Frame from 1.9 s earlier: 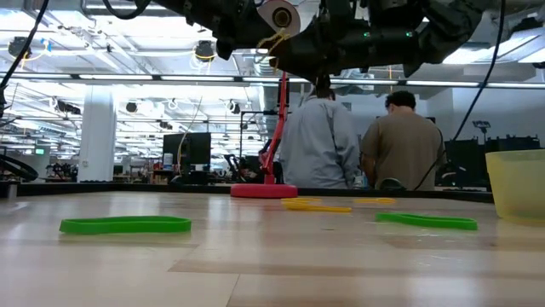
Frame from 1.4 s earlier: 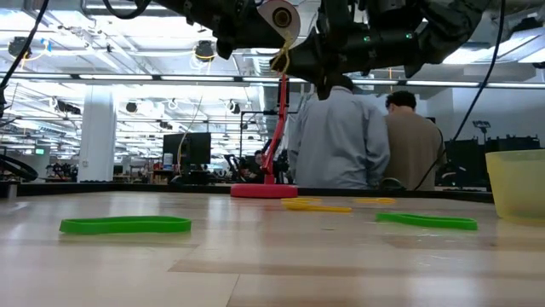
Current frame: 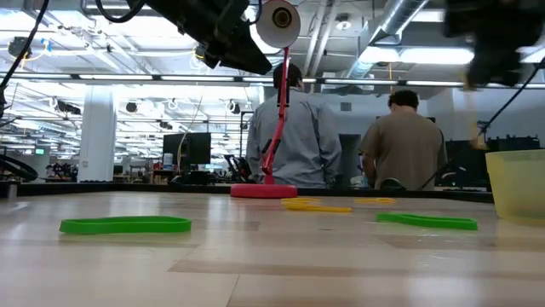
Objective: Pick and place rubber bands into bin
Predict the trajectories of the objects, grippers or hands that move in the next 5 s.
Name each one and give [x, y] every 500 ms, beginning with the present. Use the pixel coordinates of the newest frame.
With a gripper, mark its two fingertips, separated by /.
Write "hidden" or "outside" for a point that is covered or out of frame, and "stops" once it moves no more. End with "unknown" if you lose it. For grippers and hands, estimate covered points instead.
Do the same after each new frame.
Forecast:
yellow rubber band: [473, 115] [498, 159] [523, 203] [528, 211] stops
yellow rubber band: [301, 201] [301, 201] [301, 201] [301, 201] [301, 201] [299, 201] [312, 147] [325, 93] [331, 85] [335, 94] [337, 100]
robot's left gripper: [266, 72]/[270, 70] [267, 72]/[270, 69] [267, 70]/[271, 68] [264, 77]/[267, 74] [321, 122]/[328, 119] [303, 199]/[311, 201] [312, 200]/[312, 200] [339, 57]/[339, 57] [345, 33]/[345, 33] [328, 70]/[328, 70] [337, 57]/[337, 57]
robot's right gripper: [458, 88]/[458, 88] outside outside [427, 85]/[431, 89] [405, 89]/[409, 91] [402, 99]/[406, 99] [397, 100]/[402, 101] [377, 80]/[381, 83] [343, 55]/[345, 60] stops

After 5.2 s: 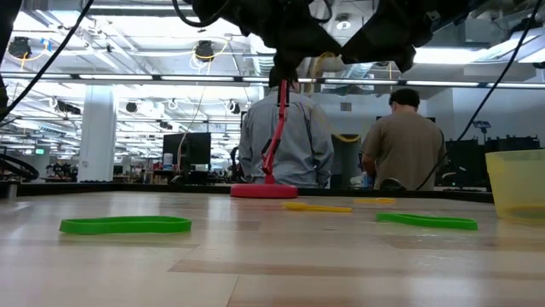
yellow rubber band: [336, 97] [338, 85] [350, 93] [384, 115] [417, 136] [492, 153] hidden hidden hidden hidden hidden
robot's left gripper: [339, 51]/[339, 51] [347, 33]/[347, 33] [348, 33]/[348, 33] [338, 60]/[339, 56] [322, 85]/[324, 81] [322, 84]/[324, 81] [323, 84]/[325, 81] [321, 81]/[322, 79] [266, 48]/[266, 46] [228, 66]/[229, 66] [238, 61]/[238, 59]
robot's right gripper: [341, 55]/[342, 61] [341, 57]/[342, 61] [342, 60]/[342, 61] [345, 66]/[345, 66] [403, 97]/[403, 97] outside outside outside [483, 92]/[489, 98] [423, 90]/[429, 90] [390, 144]/[395, 143]

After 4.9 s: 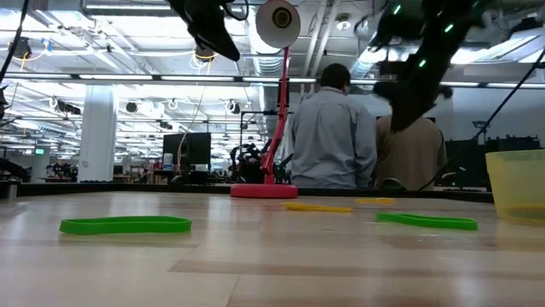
yellow rubber band: [375, 200] [375, 200] [375, 200] [374, 200] [419, 151] hidden hidden hidden hidden hidden hidden
robot's left gripper: [238, 62]/[238, 60] [238, 61]/[239, 59] [234, 64]/[234, 62] [234, 64]/[234, 62] [233, 65]/[234, 62] [234, 64]/[234, 61] [234, 63]/[234, 61] [233, 65]/[234, 62] [242, 109]/[241, 104] [279, 169]/[277, 167] [299, 201]/[298, 202]
robot's right gripper: [394, 129]/[399, 128] [384, 196]/[389, 194] [382, 200]/[388, 199] [385, 210]/[389, 209] [392, 138]/[392, 138] outside outside [456, 72]/[463, 80] [387, 29]/[394, 36] [372, 35]/[380, 43] [364, 60]/[373, 67]

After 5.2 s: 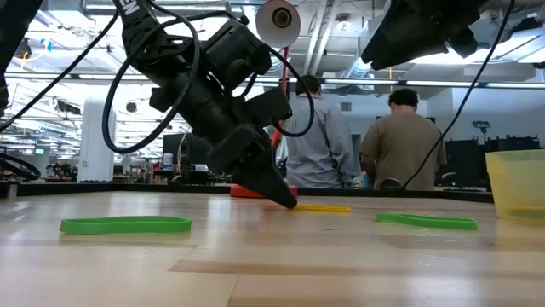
yellow rubber band: [318, 207] [316, 207] [315, 172] [321, 121] [328, 88] [333, 66] [327, 70] [321, 74] [317, 83] [317, 99] [322, 114]
robot's left gripper: [293, 204]/[293, 206] [292, 206]/[292, 207] [316, 144]/[316, 144] [329, 45]/[329, 45] [328, 16]/[328, 16] outside outside [310, 1]/[310, 1] outside [310, 34]/[310, 34] [309, 58]/[309, 58]
robot's right gripper: [364, 62]/[372, 68] [363, 62]/[371, 69] [362, 69]/[370, 75] [354, 62]/[363, 70] [340, 44]/[347, 53] [326, 28]/[331, 38] [289, 28]/[293, 37] [300, 3]/[303, 16] [302, 16]/[303, 19] [306, 27]/[306, 28] [324, 92]/[324, 92]

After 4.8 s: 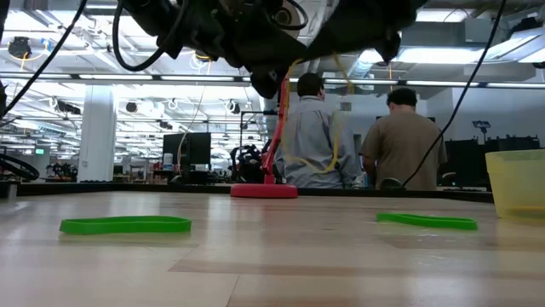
yellow rubber band: [317, 109] [331, 121] [364, 132] [451, 141] hidden hidden hidden hidden hidden hidden hidden
green rubber band: [427, 221] [427, 221] [427, 221] [427, 221] [427, 221] [427, 221] [427, 221] [427, 221] [427, 222] [500, 126] hidden
robot's left gripper: [308, 54]/[308, 54] [313, 82]/[313, 82] [315, 83]/[315, 79] [301, 109]/[301, 107] [287, 126]/[286, 125] [263, 140]/[256, 134] [163, 178]/[140, 171] [164, 181]/[142, 178] [163, 183]/[141, 179] [163, 184]/[141, 181] [169, 183]/[149, 181]
robot's right gripper: [305, 53]/[305, 53] [323, 94]/[323, 94] [323, 96]/[323, 96] [442, 72]/[442, 72] outside outside [436, 189]/[444, 188] [434, 202]/[442, 202] [432, 235]/[440, 233] [481, 119]/[481, 118] outside

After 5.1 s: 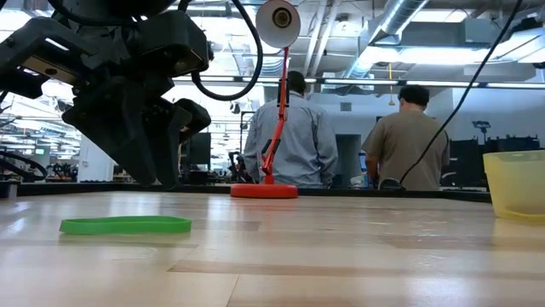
green rubber band: [125, 225] [125, 225] [125, 225] [126, 225] [128, 224] [135, 223] [144, 222] [147, 222] [147, 222] [145, 221] [195, 104]
translucent yellow plastic bin: [517, 185] [511, 185] [487, 183] stops
robot's left gripper: [170, 183]/[149, 180] [179, 176]/[159, 173] [160, 184]/[137, 179] [162, 221]/[136, 219] [171, 226]/[152, 229] [187, 198]/[186, 198] [230, 70]/[230, 70] [164, 165]/[153, 160] [157, 220]/[139, 220] [157, 248]/[155, 249] [222, 69]/[222, 69]
robot's right gripper: outside outside [405, 134]/[416, 138] [317, 53]/[327, 65] [293, 45]/[303, 57] [280, 49]/[288, 58] [263, 52]/[270, 61] [264, 60]/[271, 68] [265, 61]/[272, 69] [266, 62]/[273, 70] [247, 74]/[255, 81]

